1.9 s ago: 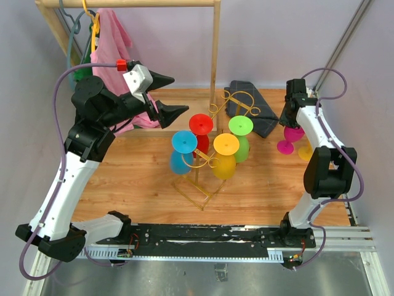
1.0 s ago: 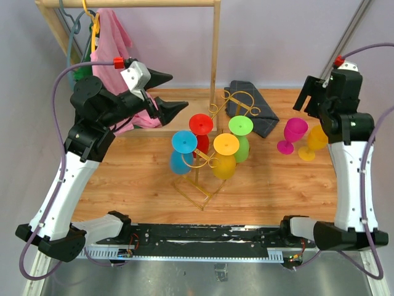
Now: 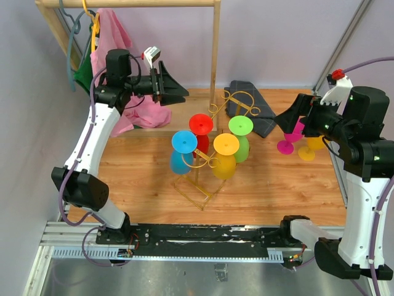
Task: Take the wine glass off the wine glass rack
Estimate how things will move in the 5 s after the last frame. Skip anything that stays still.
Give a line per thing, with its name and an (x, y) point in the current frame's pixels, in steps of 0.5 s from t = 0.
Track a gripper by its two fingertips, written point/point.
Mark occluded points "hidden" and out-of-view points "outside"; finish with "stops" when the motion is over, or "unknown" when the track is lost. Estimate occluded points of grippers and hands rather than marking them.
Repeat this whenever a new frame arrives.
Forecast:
robot's left gripper: (185, 100)/(188, 93) (185, 115)/(188, 107) (189, 121)/(192, 113) (190, 122)/(193, 116) (192, 121)/(194, 118) (193, 120)/(193, 119) (193, 120)/(193, 120) (190, 114)/(190, 114) (187, 113)/(187, 113) stops

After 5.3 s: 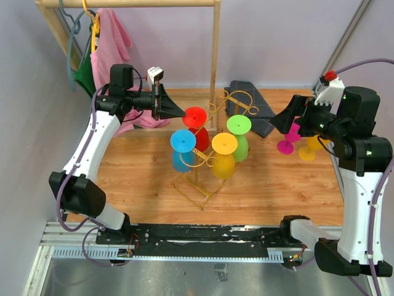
red wine glass: (197, 128) (194, 126) (189, 113) (197, 84) (216, 85) (215, 107) (213, 130) (212, 146) (214, 148) (218, 141) (264, 102)
robot's left gripper: (185, 114)/(185, 114) (183, 114)/(183, 114) (177, 101)/(177, 101) (179, 67)/(179, 67) (202, 98)/(202, 99) (187, 139)/(187, 140) (178, 165)/(178, 166) (179, 169)/(179, 169) (180, 171)/(180, 172) (182, 164)/(180, 173) (182, 127)/(179, 164)
robot's right gripper: (272, 120)/(295, 120) (272, 120)/(295, 121) (273, 121)/(295, 121) (272, 115)/(294, 115) (273, 104)/(295, 104) (262, 81)/(276, 81) (241, 93)/(241, 97) (234, 117)/(232, 121) (220, 132)/(219, 135) (220, 137)/(220, 137) (275, 85)/(275, 85)

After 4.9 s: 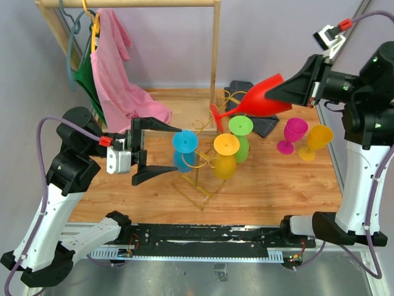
red wine glass: (256, 102) (335, 100) (349, 164) (339, 170) (333, 169) (326, 166) (320, 164) stops
robot's left gripper: (182, 130)/(179, 167) (177, 106)/(182, 145) (175, 92)/(186, 126) (176, 85)/(188, 117) (185, 80)/(196, 108) (187, 79)/(197, 107) (187, 81)/(197, 108) (185, 81)/(195, 110) (173, 84)/(186, 104) (173, 113)/(181, 113) (168, 130)/(172, 122)
robot's right gripper: (266, 93)/(266, 93) (339, 90)/(339, 90) (346, 155)/(347, 155) (336, 163)/(337, 163) (334, 160)/(335, 161) (323, 156)/(324, 156) (317, 155)/(318, 155) (314, 144)/(326, 151) (317, 123)/(338, 133) (281, 114)/(302, 119) (273, 119)/(291, 123)

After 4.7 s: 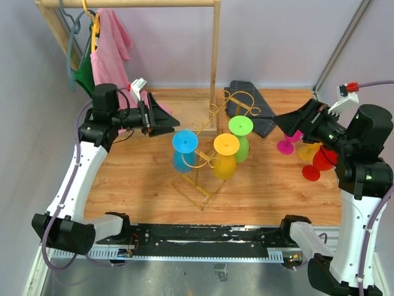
blue wine glass: (185, 150) (185, 150) (185, 150) (185, 150) (185, 150) (185, 148) (185, 145) (183, 143) (180, 142) stops
robot's left gripper: (174, 129)/(179, 122) (169, 138)/(172, 129) (170, 141)/(172, 134) (172, 141)/(174, 136) (174, 140)/(175, 137) (174, 138)/(175, 138) (174, 133)/(174, 133) (171, 133)/(171, 133) (166, 131)/(167, 130) stops
robot's right gripper: (275, 118)/(293, 122) (273, 119)/(290, 123) (272, 120)/(290, 124) (270, 121)/(288, 125) (270, 122)/(287, 126) (269, 122)/(287, 126) (269, 123)/(287, 127) stops

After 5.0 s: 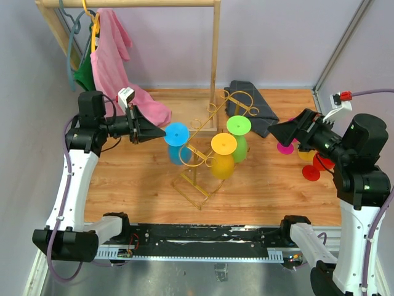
blue wine glass: (178, 143) (174, 129) (170, 71) (197, 85) (201, 133) (200, 150) (199, 152) (206, 145) (243, 124) (324, 113) (323, 160)
robot's left gripper: (165, 133)/(165, 133) (161, 120)/(161, 120) (153, 65)/(153, 65) (180, 101)/(180, 101) (168, 164)/(168, 164) (168, 178)/(168, 179) (167, 180)/(167, 180) (170, 177)/(170, 178) (170, 127)/(171, 165) (167, 86)/(182, 112) (168, 86)/(184, 106)
robot's right gripper: (269, 126)/(287, 129) (270, 127)/(288, 130) (269, 116)/(286, 119) (266, 61)/(275, 66) (242, 75)/(238, 82) (222, 123)/(218, 128) (213, 133)/(210, 138) (204, 147)/(203, 147) (264, 82)/(264, 82) (328, 108)/(329, 108) (318, 154)/(319, 155)

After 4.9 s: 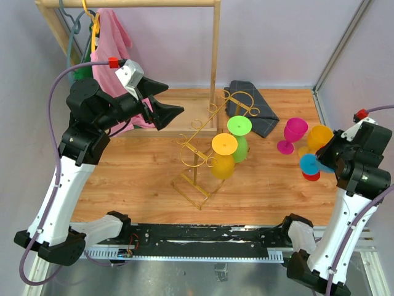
blue wine glass: (324, 161) (306, 156) (299, 157) (295, 158) (292, 160) stops
robot's left gripper: (168, 86)/(184, 106) (168, 88)/(183, 107) (165, 90)/(181, 108) (164, 91)/(180, 109) (164, 91)/(180, 110) (163, 88)/(180, 106) (171, 83)/(185, 83) (175, 92)/(182, 82) (177, 99)/(183, 88) stops
robot's right gripper: (319, 152)/(320, 152) (298, 147)/(298, 147) (289, 150)/(290, 150) (285, 154)/(286, 154) (278, 149)/(295, 154) (291, 118)/(312, 127) (262, 126)/(276, 139) (247, 125)/(256, 135) (245, 124)/(248, 129) (245, 128)/(245, 128) (249, 127)/(249, 127)

